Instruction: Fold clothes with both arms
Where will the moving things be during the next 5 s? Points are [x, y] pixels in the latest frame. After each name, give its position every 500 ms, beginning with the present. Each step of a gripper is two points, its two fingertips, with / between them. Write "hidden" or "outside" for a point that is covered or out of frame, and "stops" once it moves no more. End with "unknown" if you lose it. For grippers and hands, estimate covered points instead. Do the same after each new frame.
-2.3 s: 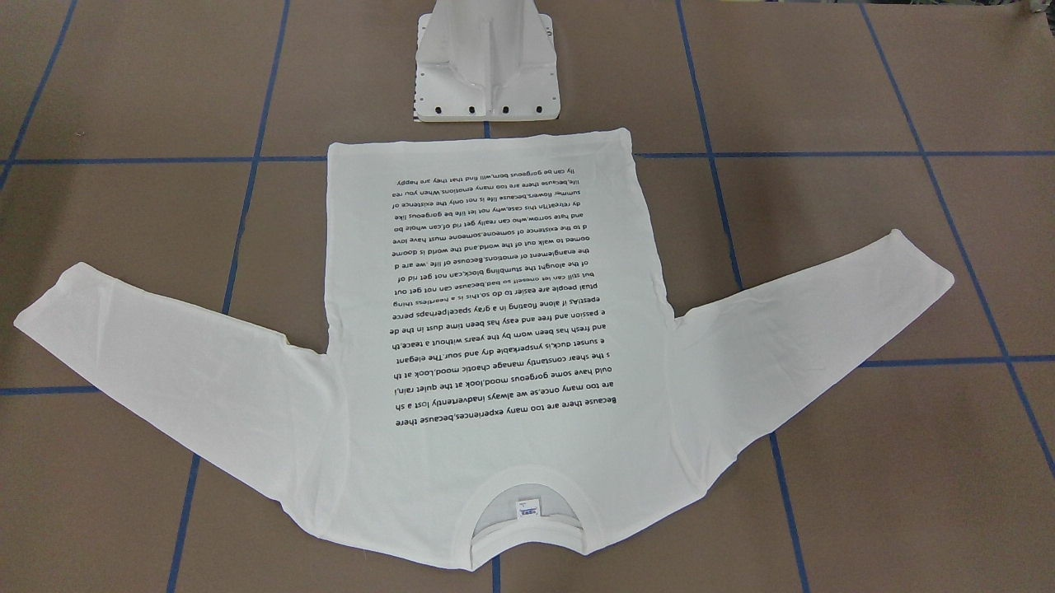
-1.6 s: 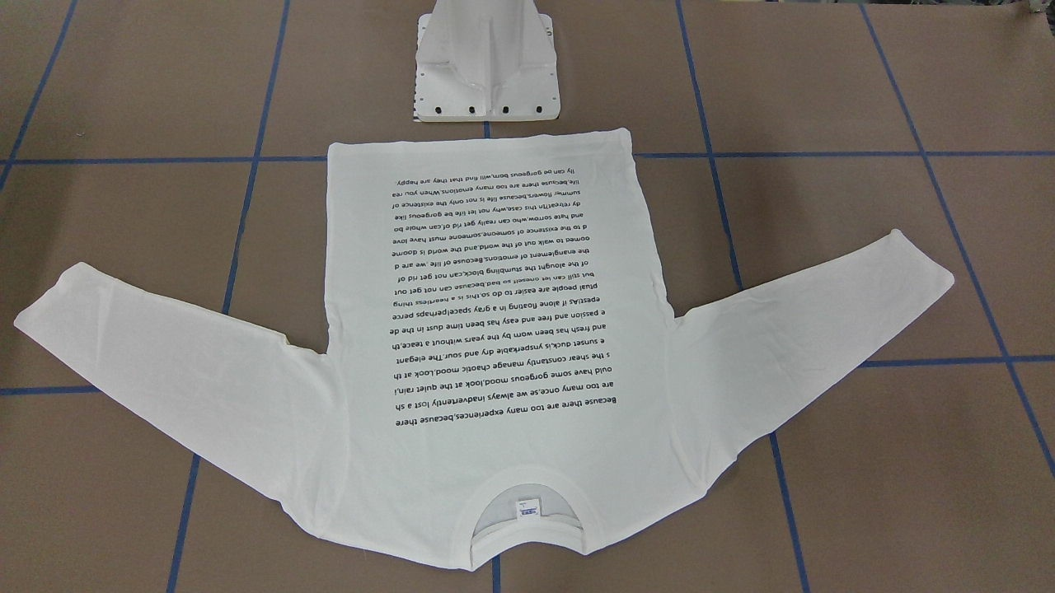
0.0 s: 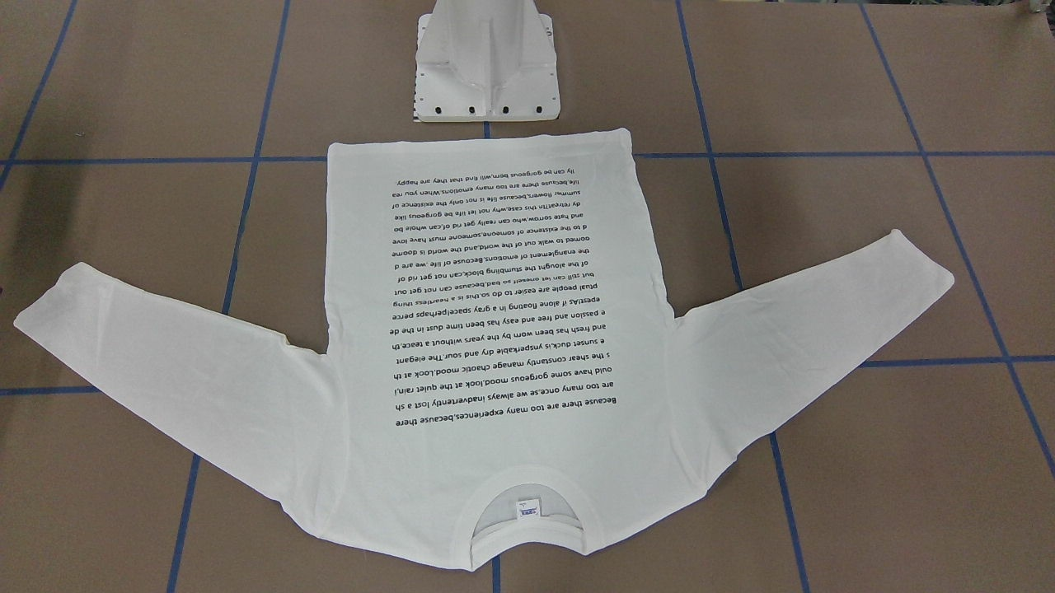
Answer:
white long-sleeve shirt with black text: [493, 351] [493, 351] [493, 351] [493, 351] [493, 351] [494, 351] [500, 351] [509, 352] [517, 352] [537, 352] [558, 351]
robot's right gripper: outside [62, 300]/[3, 308] [75, 301]/[16, 308] [69, 301]/[13, 306] [57, 307]/[26, 309] [53, 314]/[38, 315] [40, 316]/[37, 316] [58, 320]/[55, 320] [136, 321]/[133, 322] [297, 282]/[294, 283] [448, 248]/[445, 249]

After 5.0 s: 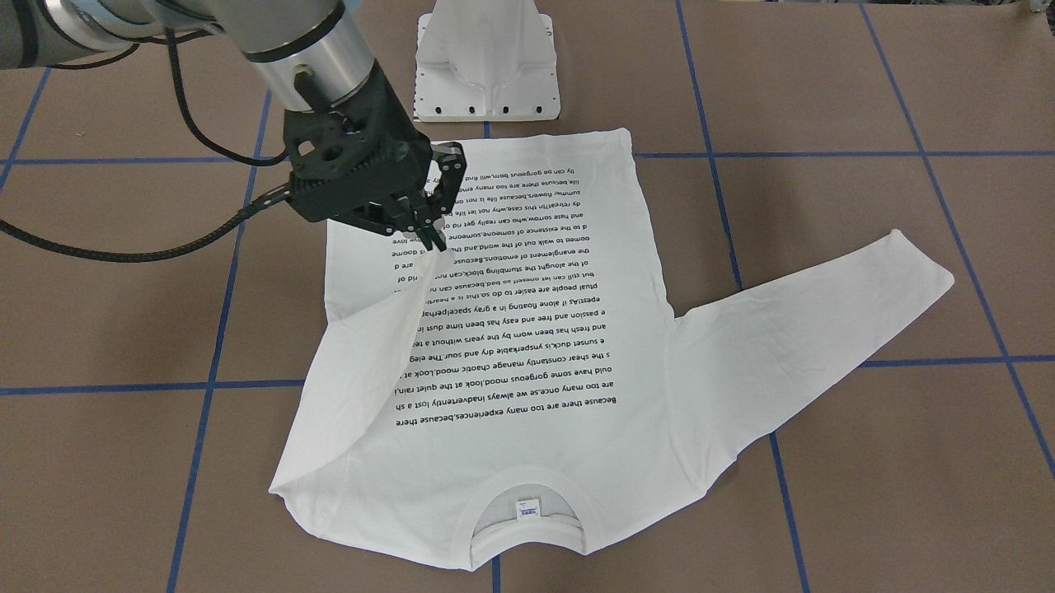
robot's left gripper: outside outside outside outside outside outside outside outside outside [1048, 280]/[994, 281] [972, 259]/[928, 265]
robot's right gripper: [436, 248]/[432, 249] [523, 260]/[520, 261] [540, 292]/[537, 293] [571, 350]/[569, 351] [595, 346]/[592, 347] [621, 324]/[619, 326] [634, 302]/[631, 303] [654, 291]/[617, 308] [650, 274]/[592, 295] [544, 259]/[476, 269] [357, 269]/[280, 270]

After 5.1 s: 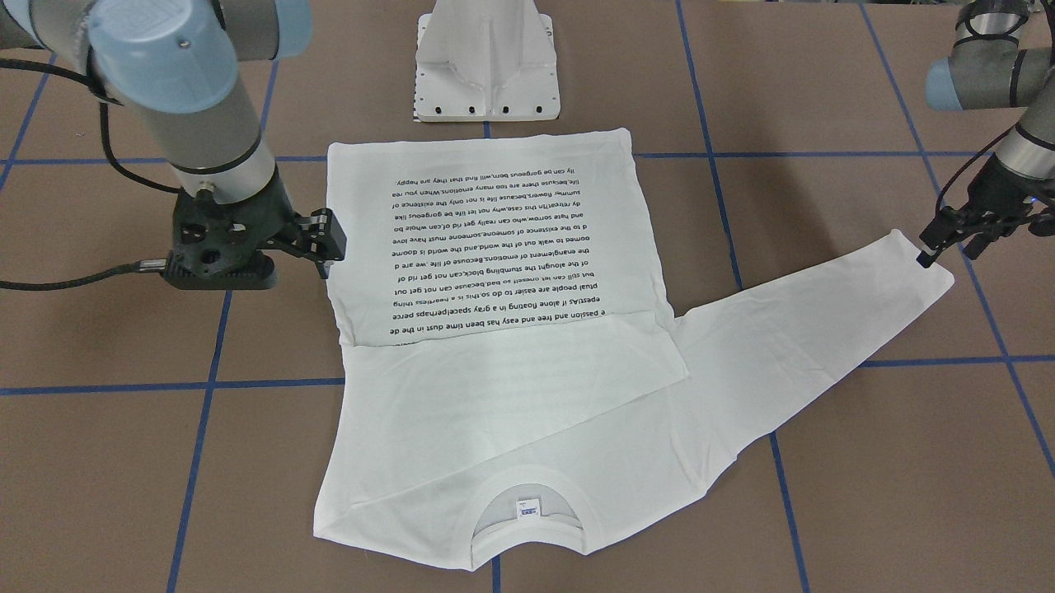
robot's left gripper: [966, 258]/[922, 265] [945, 254]/[900, 261] [949, 243]/[902, 249] [947, 246]/[900, 251] [943, 257]/[897, 261] [943, 254]/[897, 257] [937, 254]/[892, 255] [932, 255]/[893, 256] [933, 255]/[895, 256] [931, 256]/[898, 257] [917, 258]/[916, 258]
robot's right gripper: [326, 272]/[249, 272] [259, 277]/[180, 277] stops

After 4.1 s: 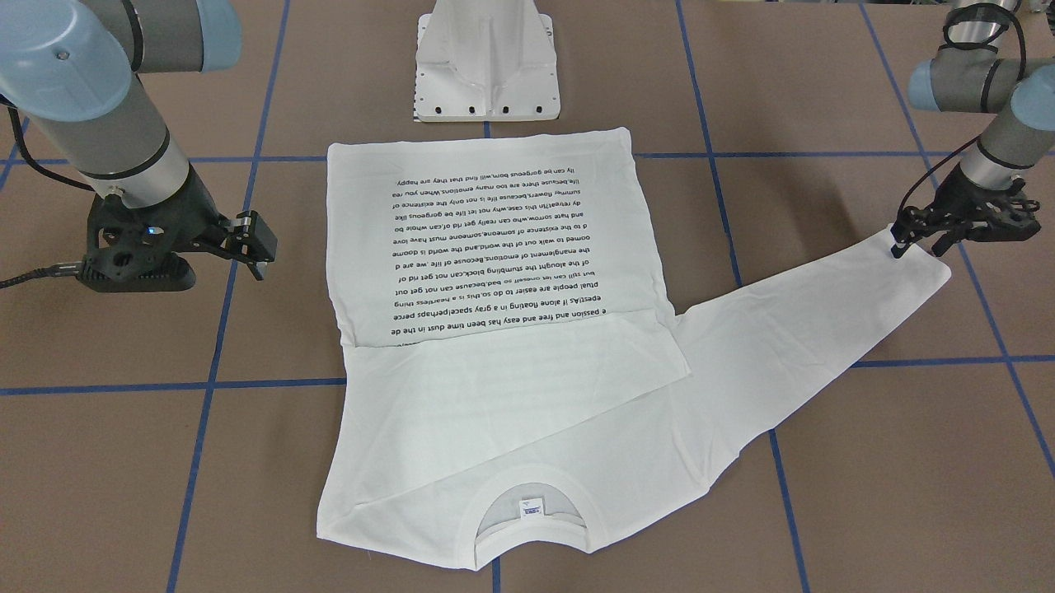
white long-sleeve shirt with black text: [567, 349] [569, 348] [571, 347] [566, 347] [552, 348] [534, 349] [518, 349] stops
robot's left gripper: [933, 255]/[895, 256] [927, 257]/[902, 258] [916, 255]/[915, 256] [884, 246]/[882, 246] [794, 277]/[792, 277] [637, 298]/[635, 298] [516, 267]/[513, 267] [489, 264]/[487, 264] [466, 305]/[464, 305] [456, 318]/[454, 318] [426, 303]/[424, 302]
robot's right gripper: [259, 274]/[181, 275] [260, 273]/[182, 275] [259, 273]/[181, 274] [249, 270]/[171, 270] [219, 254]/[142, 254] [193, 243]/[117, 240] [184, 243]/[109, 240] [185, 249]/[110, 244] [187, 257]/[112, 253] stops

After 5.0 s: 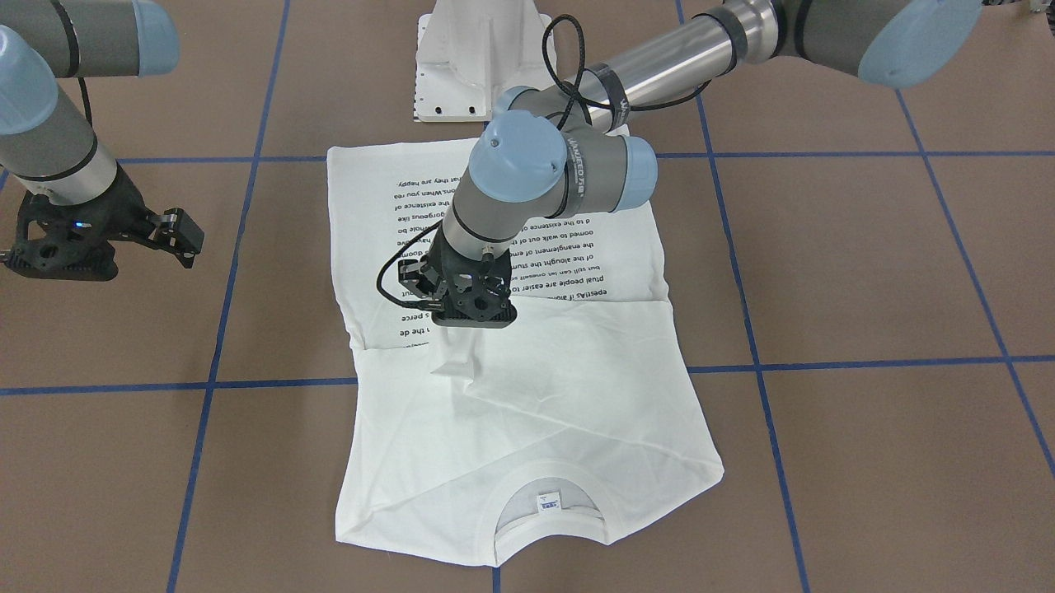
robot's left gripper: [428, 304]/[427, 304] [412, 296]/[410, 296] [404, 289]/[360, 281] [450, 290]/[388, 280] [536, 253]/[476, 245] [636, 214]/[577, 201] [677, 204]/[620, 192] stops
robot's right gripper: [188, 262]/[114, 258] [189, 267]/[115, 263] [188, 269]/[115, 266] [213, 272]/[143, 271] [281, 225]/[217, 225] [335, 173]/[278, 172] [355, 144]/[301, 144] [362, 149]/[310, 149] [357, 153]/[309, 153] [351, 155]/[315, 155] [346, 155]/[321, 155]

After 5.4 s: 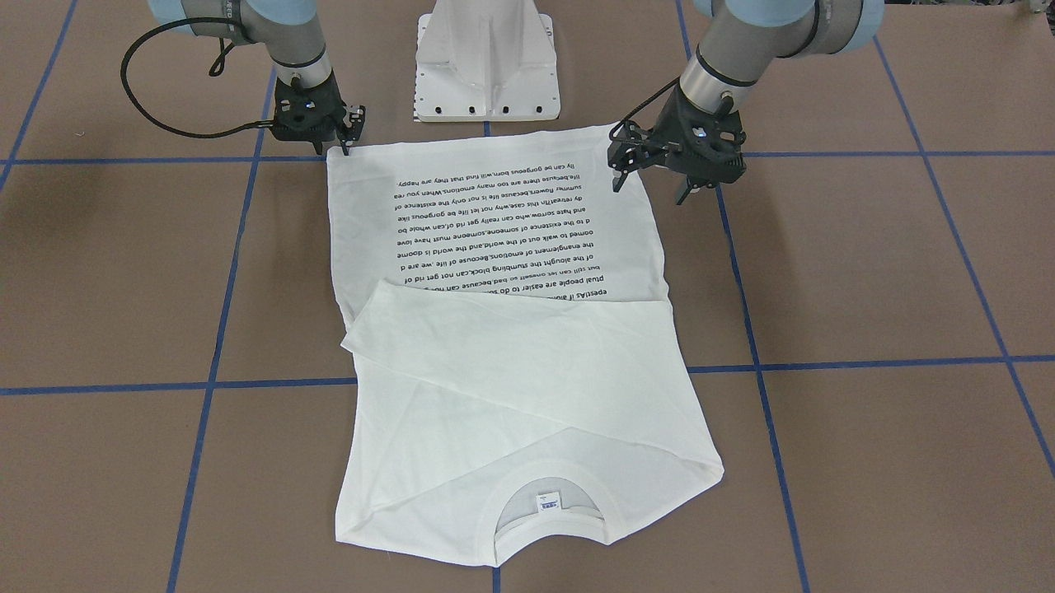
robot's left gripper: [673, 203]/[616, 191] [673, 203]/[616, 191] [674, 203]/[617, 191] [676, 201]/[619, 191] [665, 163]/[615, 162] [640, 114]/[595, 119] [642, 119]/[600, 126] [639, 123]/[602, 129] [631, 129]/[596, 135] stops

